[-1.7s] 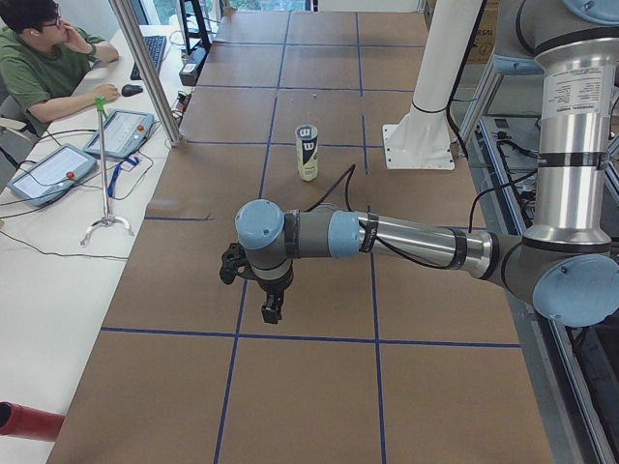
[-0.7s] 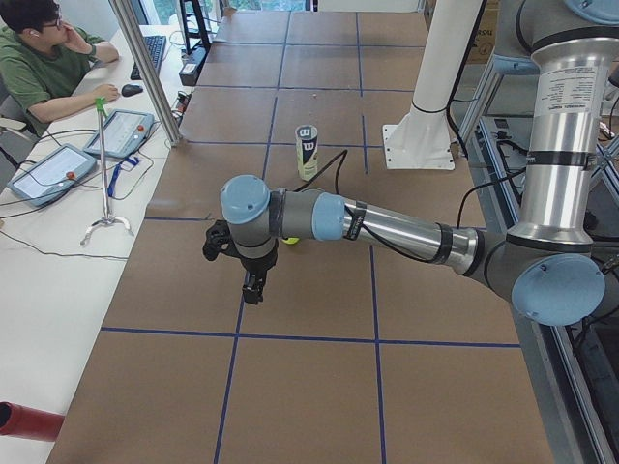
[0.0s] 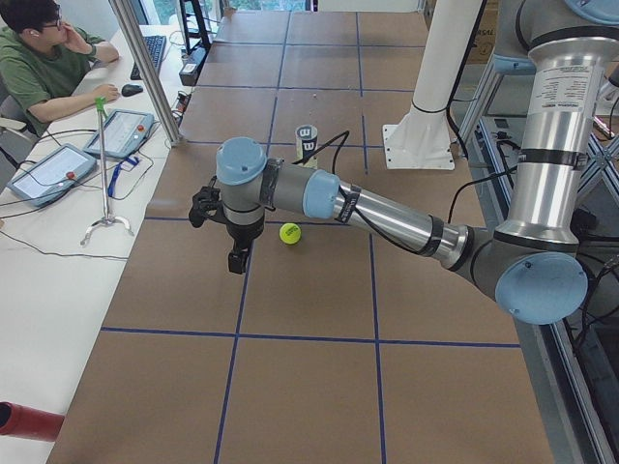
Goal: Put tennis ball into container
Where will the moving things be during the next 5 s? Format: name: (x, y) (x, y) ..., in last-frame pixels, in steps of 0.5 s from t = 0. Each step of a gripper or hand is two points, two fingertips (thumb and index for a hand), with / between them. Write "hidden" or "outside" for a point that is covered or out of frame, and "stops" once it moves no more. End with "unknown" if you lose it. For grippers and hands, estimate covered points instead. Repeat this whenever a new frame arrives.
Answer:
yellow tennis ball: (290, 233) (290, 233) (290, 233) (290, 233) (290, 233) (290, 233) (290, 233) (290, 233) (290, 233) (291, 224) (293, 205)
robot's left gripper: (242, 270)/(254, 238) (247, 241)/(255, 214) (266, 226)/(268, 202) (279, 226)/(279, 204) (284, 234)/(285, 213) (286, 240)/(287, 219) (288, 244)/(289, 223) (288, 246)/(289, 225) (290, 246)/(291, 225) (292, 246)/(293, 226) (292, 234)/(293, 219)

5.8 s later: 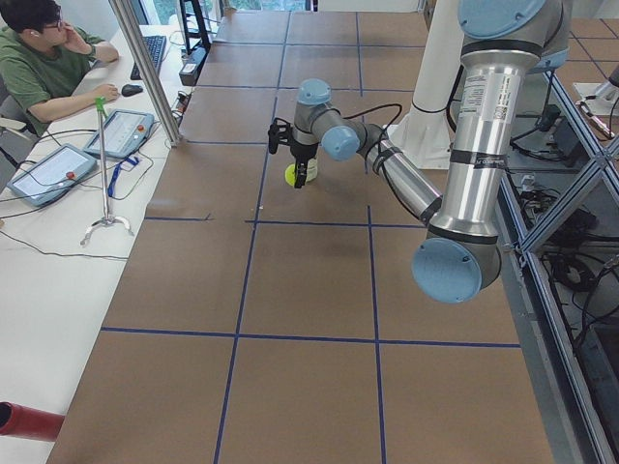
yellow tennis ball: (296, 175) (297, 153) (299, 130) (302, 123) (305, 128) (306, 136) stops
robot's left gripper: (298, 188)/(298, 173) (294, 157)/(293, 142) (301, 139)/(298, 126) (307, 134)/(303, 121) (307, 133)/(304, 120) (307, 133)/(304, 118) (308, 134)/(303, 115) (300, 142)/(300, 123) (279, 176)/(285, 157) (261, 241)/(274, 217) (269, 321)/(282, 289)

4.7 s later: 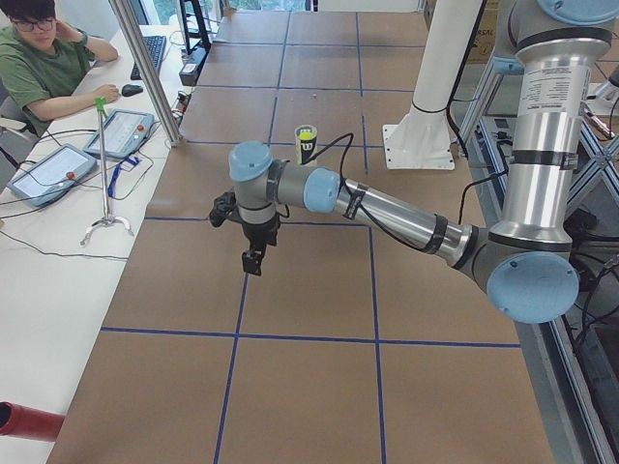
human hand on the right: (57, 37)/(54, 24) (57, 37)/(54, 24) (57, 37)/(54, 24) (57, 37)/(54, 24) (57, 37)/(54, 24) (57, 37)/(54, 24) (57, 37)/(54, 24) (57, 37)/(54, 24) (45, 44)/(41, 37) (31, 52)/(24, 52) (21, 58)/(14, 62)
robot's left gripper: (258, 275)/(273, 248) (279, 335)/(290, 301) (294, 350)/(302, 314) (289, 344)/(298, 309) (284, 340)/(294, 305) (282, 338)/(292, 302) stops

